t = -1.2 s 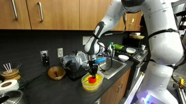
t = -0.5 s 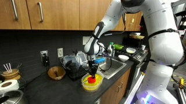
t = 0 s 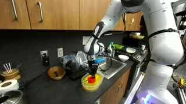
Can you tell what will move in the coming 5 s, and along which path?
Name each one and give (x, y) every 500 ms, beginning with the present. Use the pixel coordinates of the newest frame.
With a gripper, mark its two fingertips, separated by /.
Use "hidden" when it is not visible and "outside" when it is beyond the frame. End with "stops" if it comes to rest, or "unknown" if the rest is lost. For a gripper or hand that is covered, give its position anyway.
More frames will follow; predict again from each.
red measuring cup with metal handle: (90, 80) (90, 80) (90, 80) (90, 80) (90, 80) (91, 80) (90, 83) stops

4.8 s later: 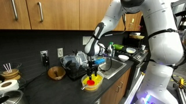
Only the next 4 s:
gripper: (96, 76)/(91, 79) (100, 81)/(95, 84) (104, 82)/(97, 86) (104, 82)/(98, 86) (104, 82)/(98, 86) (105, 82)/(99, 87) (106, 83)/(99, 87) (103, 82)/(96, 86) (100, 81)/(92, 85)

